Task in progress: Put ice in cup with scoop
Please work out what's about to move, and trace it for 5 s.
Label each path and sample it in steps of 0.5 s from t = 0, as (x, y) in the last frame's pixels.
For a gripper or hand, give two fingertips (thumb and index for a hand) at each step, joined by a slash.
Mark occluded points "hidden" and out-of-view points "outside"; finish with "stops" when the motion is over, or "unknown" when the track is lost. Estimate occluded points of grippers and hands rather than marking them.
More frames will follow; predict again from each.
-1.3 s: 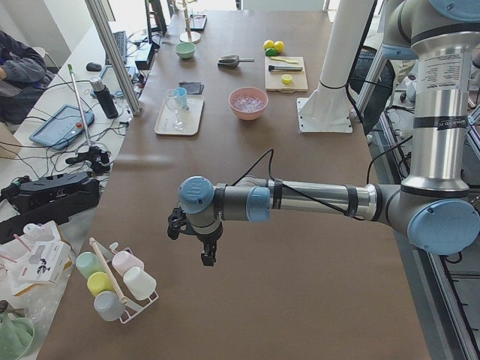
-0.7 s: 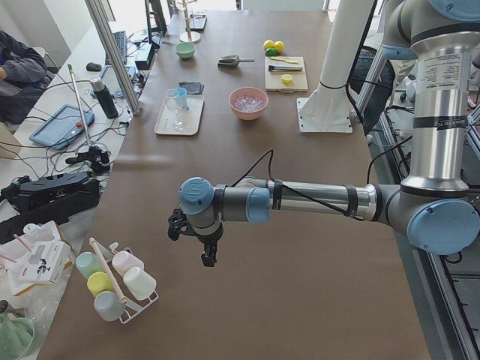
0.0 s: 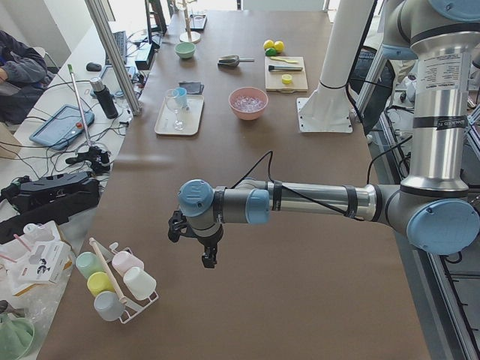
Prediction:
human hand: (6, 74)/(5, 79) (16, 75)/(16, 81) (26, 77)/(28, 84) (35, 78)/(38, 86) (35, 78)/(38, 86) (35, 78)/(38, 86) (35, 78)/(38, 86) (35, 78)/(38, 86) (35, 78)/(38, 86) (35, 78)/(38, 86) (33, 75)/(36, 82)
robot's left gripper: (214, 262)/(218, 236) (212, 262)/(217, 235) (209, 256)/(215, 230) (204, 229)/(213, 207) (206, 197)/(219, 178) (209, 180)/(222, 163) (219, 151)/(232, 136) (225, 141)/(240, 130) (222, 133)/(239, 126) (226, 128)/(244, 129) (231, 126)/(249, 128)
robot's right gripper: (242, 14)/(242, 9) (243, 17)/(242, 12) (240, 27)/(242, 22) (241, 34)/(244, 29) (242, 41)/(246, 36) (246, 49)/(249, 44) (251, 60)/(254, 54) (248, 65)/(251, 59) (250, 70)/(252, 63) (251, 71)/(253, 65) (253, 69)/(253, 67)

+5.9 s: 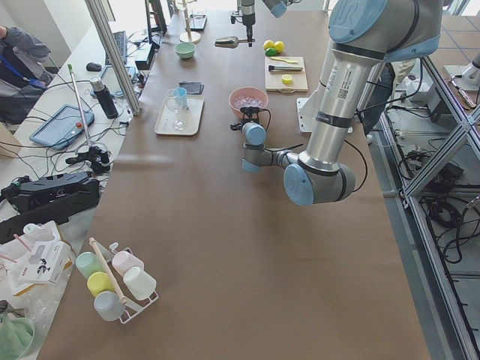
metal scoop: (231, 42) (234, 38) (237, 34) (241, 40) (243, 46) (244, 52) (245, 57) (245, 63) (244, 69) (244, 74) (243, 79)
human hand: (1, 35)/(0, 30) (2, 37)/(0, 32) (2, 39)/(0, 34) (5, 59)/(1, 62) outside outside outside outside outside outside outside
robot's right gripper: (253, 51)/(253, 50) (255, 42)/(254, 41) (258, 34)/(255, 33) (258, 36)/(255, 35) (255, 36)/(251, 35) (254, 37)/(251, 36) (253, 40)/(249, 40) (254, 48)/(250, 48) (253, 52)/(250, 51) (251, 55)/(248, 55) (251, 59)/(248, 58)

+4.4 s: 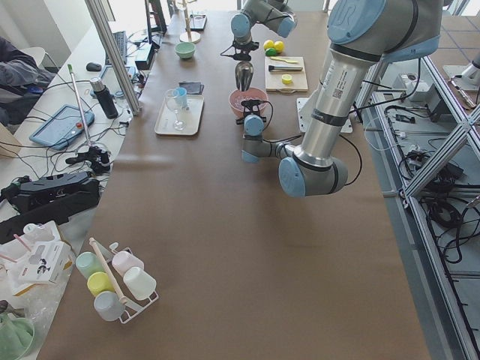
metal scoop: (244, 74) (243, 78) (243, 83) (242, 86) (241, 88) (239, 90) stops
robot's right gripper: (251, 54)/(248, 54) (251, 58)/(248, 58) (251, 62)/(248, 62) (249, 66)/(246, 66) (249, 70)/(245, 70) (248, 74)/(244, 74) (248, 75)/(245, 74) (249, 74)/(245, 73) (247, 78)/(243, 77) stops

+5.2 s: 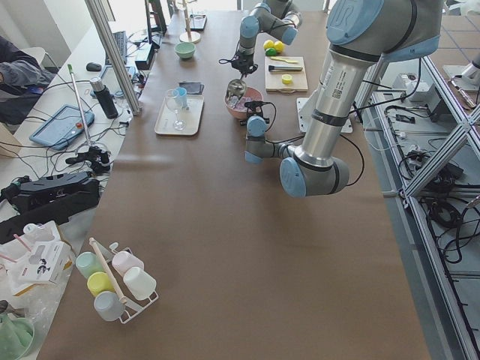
metal scoop: (236, 92) (235, 92) (234, 91) (234, 90) (233, 89) (231, 84) (228, 78) (227, 75) (226, 71) (214, 70) (202, 68)
clear ice cube: hidden (230, 103) (230, 103) (226, 110) (217, 130) (214, 136) stops
robot's left gripper: (245, 121)/(262, 120) (245, 121)/(262, 120) (244, 121)/(260, 120) (241, 123)/(257, 122) (240, 124)/(257, 123) (241, 124)/(257, 123) (240, 123)/(257, 121) (234, 124)/(252, 121) (218, 134)/(236, 128) (202, 157)/(218, 148) (181, 192)/(196, 179)
robot's right gripper: (247, 79)/(244, 78) (247, 80)/(243, 79) (246, 81)/(243, 80) (247, 81)/(243, 80) (246, 82)/(243, 80) (245, 81)/(242, 79) (239, 79)/(236, 77) (243, 78)/(240, 76) (240, 70)/(238, 69) (230, 61)/(228, 60) (224, 62)/(222, 60)

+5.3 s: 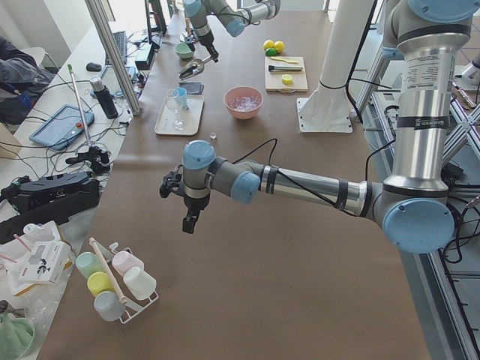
metal scoop: (194, 67) (198, 66) (198, 66) (198, 67) (198, 66) (201, 55) (207, 41) (215, 28) (218, 36) (221, 43) (224, 50)
robot's left gripper: (190, 229)/(200, 208) (208, 271)/(210, 243) (214, 271)/(211, 243) (216, 261)/(209, 234) (215, 257)/(208, 231) (214, 260)/(209, 233) (215, 261)/(210, 235) stops
robot's right gripper: (219, 64)/(218, 62) (223, 60)/(222, 58) (224, 59)/(222, 57) (222, 60)/(221, 58) (222, 60)/(221, 57) (223, 50)/(222, 48) (232, 39)/(232, 37) (239, 32)/(239, 30) (242, 39)/(242, 37) (245, 49)/(245, 47) (244, 59)/(244, 57)

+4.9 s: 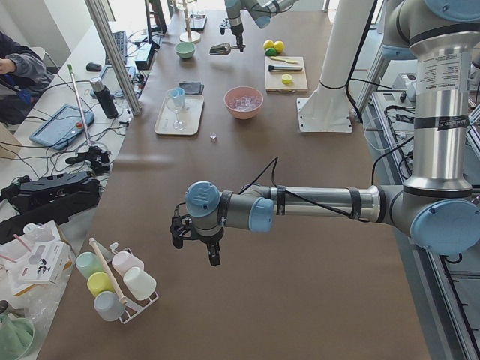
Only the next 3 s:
robot's right gripper: (244, 58)/(244, 56) (244, 62)/(244, 60) (243, 63)/(244, 58) (239, 55)/(240, 47) (232, 25)/(233, 19) (239, 7)/(239, 2) (246, 10)/(245, 5)

